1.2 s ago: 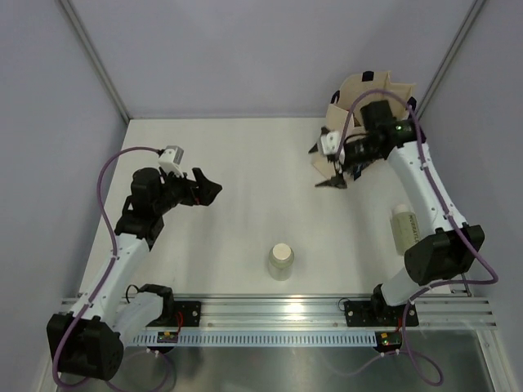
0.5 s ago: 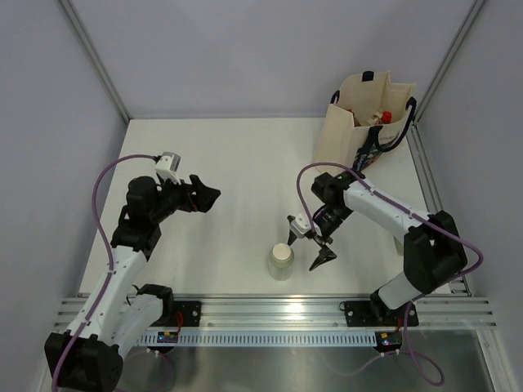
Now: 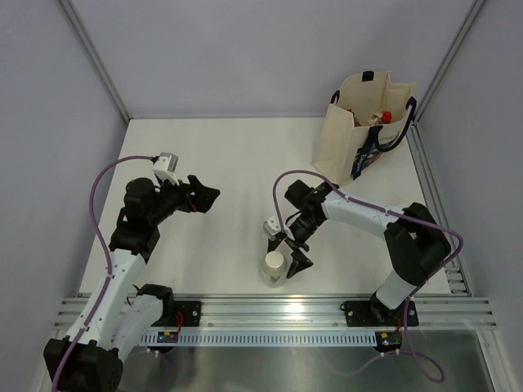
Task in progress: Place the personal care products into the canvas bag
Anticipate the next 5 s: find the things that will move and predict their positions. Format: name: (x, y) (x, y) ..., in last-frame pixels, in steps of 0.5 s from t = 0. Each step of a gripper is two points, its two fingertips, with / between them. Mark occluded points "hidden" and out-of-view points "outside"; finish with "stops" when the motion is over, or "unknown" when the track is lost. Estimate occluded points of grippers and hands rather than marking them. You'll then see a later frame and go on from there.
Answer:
round pale green bottle with white cap: (274, 269) (269, 267) (271, 223) (307, 153) (357, 89) (376, 96) hidden hidden hidden hidden hidden
robot's right gripper: (287, 277)/(268, 255) (275, 280)/(259, 262) (272, 236)/(263, 218) (291, 150)/(292, 140) (368, 59)/(378, 54) (352, 106)/(368, 103) (343, 135)/(359, 131) (361, 110)/(386, 101) (394, 175)/(423, 172) (397, 230)/(427, 231) (394, 232)/(420, 234)

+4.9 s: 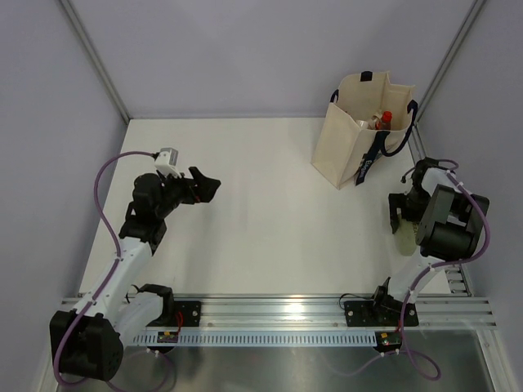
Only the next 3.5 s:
flat pale green labelled bottle: (406, 230) (402, 229) (399, 188) (394, 120) (383, 107) (376, 126) (373, 129) (373, 129)
red-capped bottle: (384, 123) (384, 123) (384, 123) (384, 123) hidden hidden (397, 127) (397, 127)
robot's right gripper: (394, 232)/(421, 233) (390, 229)/(411, 231) (380, 188)/(397, 189) (384, 77)/(405, 74) (370, 115)/(389, 113) (366, 127)/(389, 121) (375, 101)/(402, 99) (399, 125)/(433, 127)

